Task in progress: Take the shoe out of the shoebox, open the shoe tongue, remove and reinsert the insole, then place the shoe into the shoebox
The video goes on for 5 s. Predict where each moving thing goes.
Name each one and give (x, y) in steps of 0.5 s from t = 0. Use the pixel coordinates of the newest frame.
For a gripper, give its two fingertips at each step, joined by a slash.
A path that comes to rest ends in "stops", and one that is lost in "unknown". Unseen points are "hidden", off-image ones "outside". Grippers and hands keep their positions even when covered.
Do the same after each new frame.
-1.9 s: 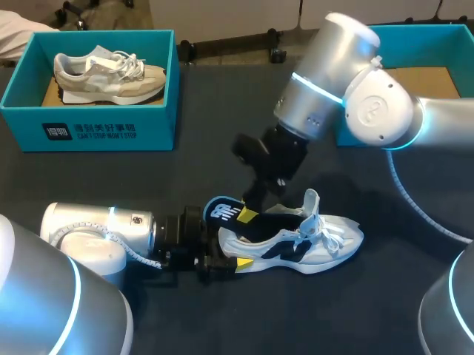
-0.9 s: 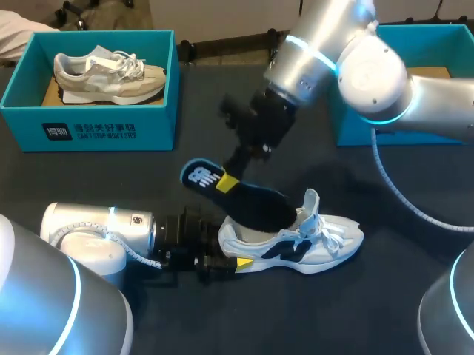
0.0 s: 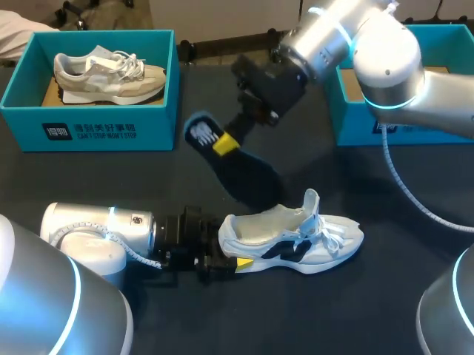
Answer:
black and blue insole: (236, 164) (250, 132) (265, 100) (289, 89) (309, 78) (353, 95) (366, 109) (362, 105) stops
robot's left gripper: (249, 232)/(252, 261) (249, 232)/(252, 261) (248, 232)/(252, 261) (248, 232)/(252, 261) (248, 232)/(252, 261) (248, 232)/(252, 261) (248, 232)/(252, 261) (248, 232)/(252, 261) (245, 231)/(248, 263) (235, 230)/(236, 263) (230, 228)/(227, 261)
robot's right gripper: (216, 152)/(216, 152) (231, 87)/(231, 87) (251, 82)/(251, 81) (279, 62)/(279, 62) (303, 57)/(302, 57) (352, 67)/(351, 67) (365, 78)/(365, 77) (361, 76)/(360, 75) stops

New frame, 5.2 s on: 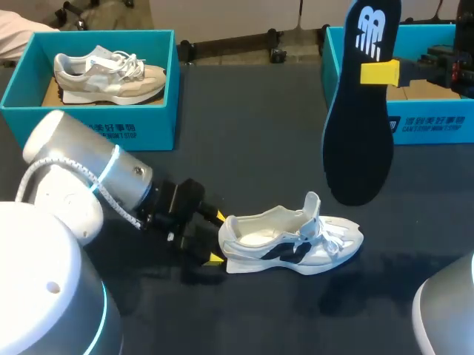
white sneaker with black logo: (290, 241) (290, 241) (290, 241) (290, 241) (290, 241) (290, 241) (290, 241) (290, 241) (293, 242) (280, 237) (267, 232)
robot's left gripper: (225, 228)/(221, 260) (221, 226)/(216, 258) (228, 226)/(223, 258) (228, 226)/(223, 259) (229, 221)/(224, 255) (244, 193)/(241, 227) (263, 189)/(265, 223) (278, 213)/(280, 233) (282, 222)/(282, 224) (278, 209)/(278, 211) (265, 206)/(264, 208)

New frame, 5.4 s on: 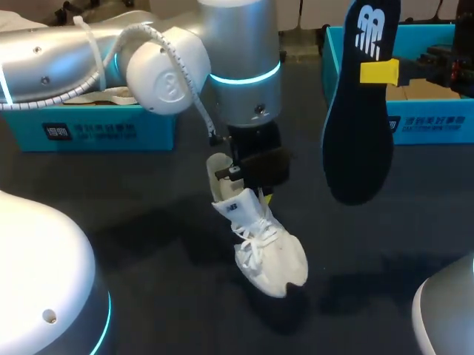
white sneaker with black logo: (257, 229) (256, 238) (255, 247) (256, 254) (260, 254) stops
robot's left gripper: (261, 206)/(259, 207) (261, 217)/(259, 217) (262, 233)/(260, 233) (266, 236)/(264, 236) (273, 238)/(271, 238) (289, 239)/(276, 239) (313, 211)/(273, 219) (313, 165)/(275, 186) (302, 155)/(269, 180) (285, 144)/(259, 167) (263, 128)/(249, 154)

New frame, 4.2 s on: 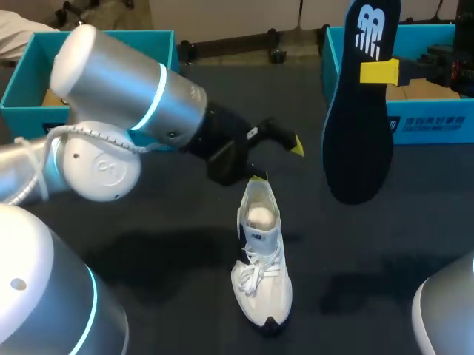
black and blue insole: (360, 104) (360, 104) (360, 104) (353, 109) (337, 107) (325, 102) (316, 107) (308, 113) (301, 117) (297, 120) (296, 121)
robot's left gripper: (300, 153)/(268, 176) (275, 138)/(254, 163) (260, 120)/(251, 147) (261, 112)/(254, 139) (258, 109)/(252, 136) (258, 108)/(252, 136) (260, 100)/(258, 129) (265, 100)/(263, 129) (270, 98)/(268, 128) (277, 98)/(273, 128) (288, 100)/(285, 122)
robot's right gripper: (360, 74)/(359, 74) (360, 74)/(359, 74) (360, 74)/(359, 74) (353, 84)/(353, 84) (324, 78)/(324, 78) (320, 68)/(320, 69) (307, 80)/(307, 81) (302, 87)/(302, 88) (295, 88)/(295, 88) (292, 92)/(292, 93) (292, 92)/(292, 93)

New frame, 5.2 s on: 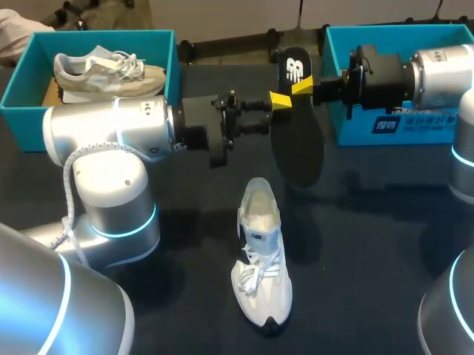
black and blue insole: (296, 121) (297, 120) (297, 120) (292, 121) (283, 123) (274, 124) (251, 130) (239, 129) (230, 123) (233, 103) (236, 109)
robot's left gripper: (290, 103)/(287, 119) (295, 107)/(293, 118) (295, 110)/(294, 116) (295, 112)/(295, 114) (289, 110)/(289, 112) (271, 116)/(271, 118) (246, 122)/(246, 124) (229, 126)/(229, 129) (229, 126)/(229, 129) (232, 106)/(232, 108) (228, 104)/(228, 106)
robot's right gripper: (292, 92)/(293, 93) (292, 92)/(293, 93) (293, 92)/(293, 93) (293, 92)/(293, 93) (297, 83)/(297, 105) (303, 86)/(302, 120) (306, 93)/(304, 125) stops

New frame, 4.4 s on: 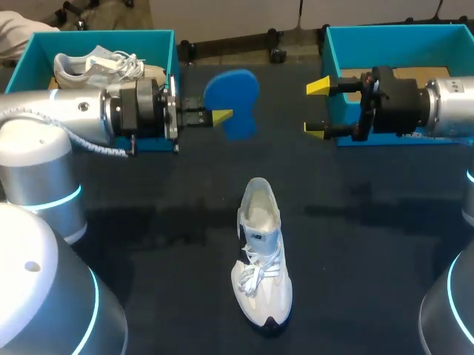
black and blue insole: (233, 102) (236, 107) (238, 113) (241, 118) (247, 130) (253, 139) stops
robot's left gripper: (232, 108)/(232, 111) (228, 105)/(228, 107) (233, 103)/(233, 104) (239, 115)/(239, 114) (243, 121)/(243, 119) (251, 125)/(251, 123) stops
robot's right gripper: (306, 93)/(305, 125) (306, 93)/(305, 125) (306, 93)/(305, 125) (306, 93)/(305, 125) (306, 93)/(305, 125) (306, 95)/(306, 128) (303, 82)/(314, 116) (292, 57)/(320, 89) (276, 50)/(318, 73) (250, 62)/(299, 73) (237, 84)/(290, 85)

